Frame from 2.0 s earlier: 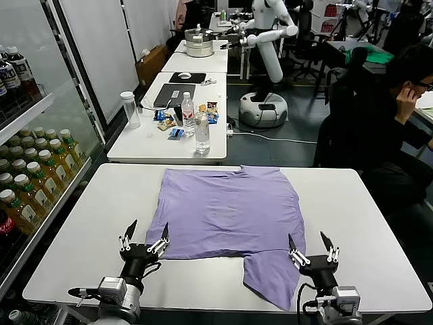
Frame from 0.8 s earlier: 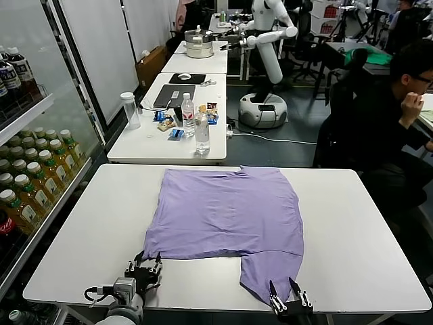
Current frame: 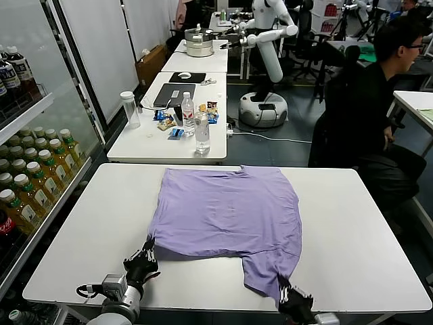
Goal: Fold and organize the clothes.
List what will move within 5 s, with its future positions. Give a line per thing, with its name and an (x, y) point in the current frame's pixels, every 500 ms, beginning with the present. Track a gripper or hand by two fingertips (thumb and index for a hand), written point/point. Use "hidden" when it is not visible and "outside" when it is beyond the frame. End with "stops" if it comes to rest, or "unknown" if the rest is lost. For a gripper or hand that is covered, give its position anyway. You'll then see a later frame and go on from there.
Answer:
purple T-shirt: (232, 219) (229, 211) (228, 202) (227, 200) (227, 200) (227, 200) (227, 201) (229, 209) (232, 228) (234, 240) (235, 241)
human hand on the left: (392, 138)/(386, 148) (384, 129)/(388, 132) (371, 124)/(375, 127) (384, 129)/(389, 133) (401, 134)/(405, 138) (406, 134)/(409, 137) (406, 135)/(409, 138) (405, 135)/(409, 138) (407, 133)/(412, 135) stops
human hand on the right: outside (391, 132)/(390, 139) (399, 147)/(403, 153) (405, 141)/(409, 146) (401, 130)/(406, 134) (399, 126)/(404, 131) (402, 128)/(408, 132) (403, 129)/(409, 133) (403, 127)/(408, 131) stops
robot's left gripper: (152, 239)/(154, 239) (152, 225)/(153, 225) (151, 213)/(153, 213) (146, 209)/(155, 209) (137, 219)/(161, 219) (143, 222)/(161, 221) (154, 223)/(157, 223) (154, 228)/(155, 227) (150, 256)/(152, 256) (138, 264)/(152, 263) (130, 234)/(157, 233)
robot's right gripper: (281, 265)/(279, 265) (286, 226)/(284, 226) (283, 199)/(281, 199) (283, 197)/(272, 199) (301, 211)/(277, 215) (300, 225)/(280, 227) (294, 228)/(288, 228) (296, 237)/(294, 237) (309, 266)/(307, 266) (322, 258)/(304, 261) (314, 216)/(287, 219)

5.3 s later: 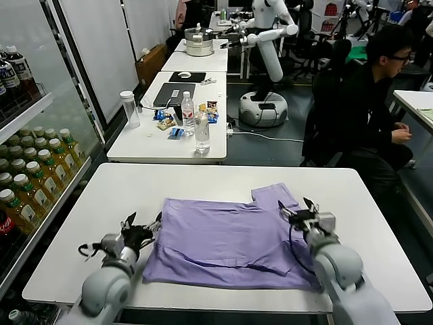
purple T-shirt: (235, 242) (235, 242) (235, 242) (235, 241) (236, 240) (237, 239) (239, 247) (240, 253) stops
human hand on the right: (403, 125)/(409, 129) (406, 119)/(411, 123) (405, 119)/(410, 123) (405, 120)/(410, 125) (407, 118)/(412, 123) (410, 115)/(415, 120) (405, 118)/(410, 122) (401, 121)/(406, 124) stops
robot's left gripper: (135, 214)/(161, 214) (147, 202)/(171, 202) (156, 203)/(177, 204) (165, 206)/(172, 207) (165, 201)/(167, 201) (164, 204)/(166, 204) (162, 222)/(164, 222) (163, 231)/(168, 232) (147, 232)/(168, 233) (151, 245)/(174, 245) (163, 249)/(169, 249)
robot's right gripper: (300, 195)/(276, 198) (296, 189)/(274, 190) (295, 194)/(275, 195) (287, 197)/(279, 198) (282, 192)/(280, 192) (290, 181)/(288, 181) (308, 205)/(306, 205) (313, 221)/(306, 221) (325, 228)/(302, 229) (328, 234)/(300, 236) (331, 232)/(302, 235)

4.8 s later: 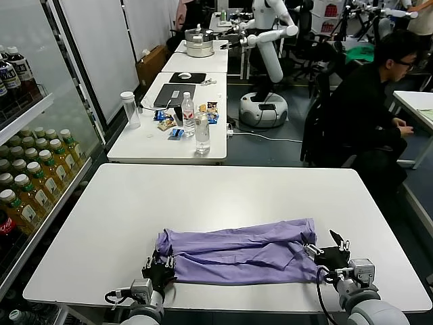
purple T-shirt: (240, 255) (219, 253) (157, 245) (165, 245) (184, 246) (198, 247) (199, 247) (196, 246) (185, 244) (155, 232) (104, 208)
human hand on the left: (409, 127)/(413, 129) (407, 126)/(411, 129) (407, 128)/(411, 130) (395, 133)/(399, 137) (381, 139)/(385, 143) (370, 143)/(374, 148) (370, 131)/(374, 135) (376, 102)/(380, 104) (374, 130)/(379, 133) (374, 142)/(379, 147) (377, 139)/(382, 143)
human hand on the right: (401, 121)/(406, 124) (400, 120)/(406, 123) (402, 121)/(407, 124) (392, 128)/(397, 132) (381, 136)/(384, 141) (373, 142)/(375, 148) (374, 144)/(376, 149) (379, 144)/(383, 151) (377, 142)/(380, 149) (374, 139)/(378, 145) (370, 133)/(377, 139)
robot's left gripper: (160, 250)/(172, 249) (150, 246)/(152, 246) (82, 220)/(84, 219) (141, 206)/(143, 206) (202, 210)/(204, 209) (207, 220)/(223, 219) (154, 231)/(180, 229) (149, 240)/(170, 239) (157, 241)/(162, 240) (113, 214)/(115, 213) (95, 179)/(97, 178)
robot's right gripper: (330, 233)/(301, 235) (332, 228)/(303, 230) (332, 226)/(303, 228) (335, 226)/(306, 229) (336, 224)/(308, 227) (336, 224)/(307, 226) (335, 224)/(306, 227) (336, 224)/(307, 227) (335, 223)/(306, 226) stops

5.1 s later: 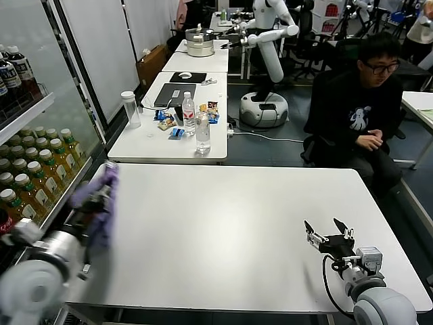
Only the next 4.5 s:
purple T-shirt: (97, 205) (167, 221) (200, 234) (200, 234) (199, 233) (208, 228) (229, 220) (239, 218) stops
human hand on the left: (377, 138)/(382, 142) (380, 138)/(388, 147) (379, 138)/(390, 147) (380, 134)/(393, 138) (379, 133)/(390, 136) (377, 133)/(387, 137) stops
human hand on the right: (369, 132)/(377, 138) (369, 132)/(382, 140) (373, 133)/(382, 141) (383, 131)/(393, 134) (383, 129)/(393, 133) (381, 128)/(390, 133) (382, 129)/(389, 134) (380, 129)/(387, 135) stops
robot's left gripper: (107, 182)/(109, 181) (187, 212)/(189, 212) (216, 213)/(229, 215) (165, 211)/(191, 210) (126, 218)/(153, 214) (117, 221)/(145, 216) (120, 222)/(147, 218) (124, 222)/(152, 218) (127, 220)/(156, 218) (128, 219)/(158, 219)
robot's right gripper: (333, 221)/(305, 223) (335, 222)/(307, 224) (331, 217)/(303, 219) (285, 223)/(259, 226) (247, 236)/(223, 240) (237, 234)/(227, 236) (266, 210)/(262, 211) (293, 194)/(276, 199) (308, 205)/(281, 211) (315, 213)/(286, 218)

